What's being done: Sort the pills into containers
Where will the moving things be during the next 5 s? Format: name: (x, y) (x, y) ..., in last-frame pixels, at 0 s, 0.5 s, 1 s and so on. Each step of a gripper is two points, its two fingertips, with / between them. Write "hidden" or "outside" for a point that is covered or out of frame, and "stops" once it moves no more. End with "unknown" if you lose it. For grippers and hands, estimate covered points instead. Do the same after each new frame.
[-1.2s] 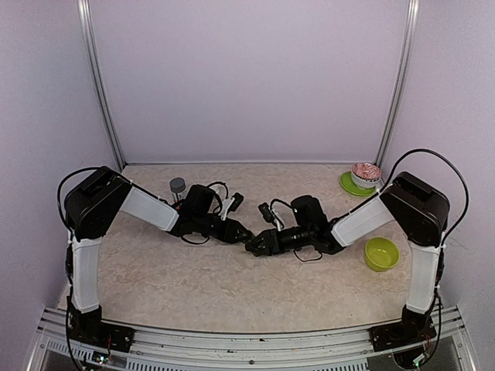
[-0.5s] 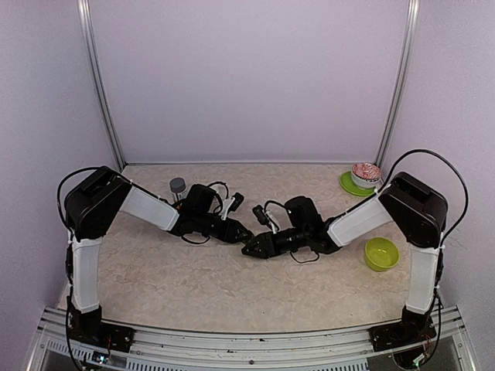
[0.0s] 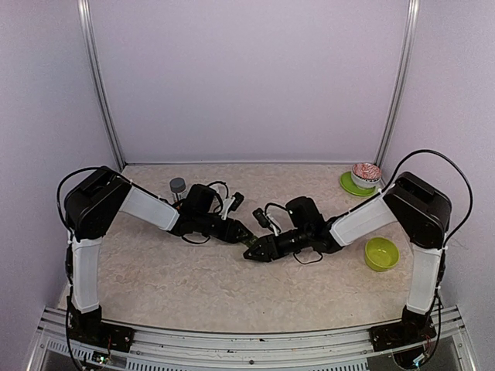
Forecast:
green pill organizer: (252, 242) (252, 242) (252, 242) (252, 242) (253, 242) (254, 240) hidden hidden hidden hidden (299, 216)
robot's left gripper: (242, 233)/(251, 236) (230, 233)/(248, 237) (208, 211)/(227, 213) (203, 206)/(223, 208) (203, 205)/(223, 207) (203, 205)/(223, 207) (203, 205)/(223, 207) (202, 205)/(223, 207) (201, 205)/(222, 206) (195, 200)/(217, 202) (155, 186)/(183, 182)
robot's right gripper: (245, 256)/(252, 254) (250, 250)/(260, 244) (254, 248)/(271, 235) (248, 251)/(264, 238) (246, 250)/(260, 239) (252, 245)/(264, 236) (280, 223)/(294, 219) (291, 217)/(308, 215) (292, 217)/(312, 215) (302, 201)/(329, 195) (339, 198)/(367, 197)

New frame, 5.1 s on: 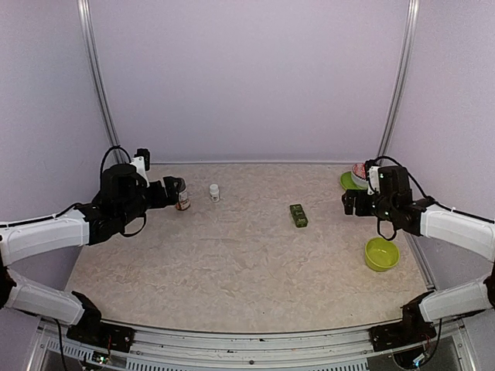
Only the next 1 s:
robot's left gripper: (152, 185)/(180, 181) (122, 186)/(150, 181) (115, 188)/(144, 182)
robot's right gripper: (342, 197)/(370, 198) (367, 190)/(395, 191) (362, 199)/(390, 199)

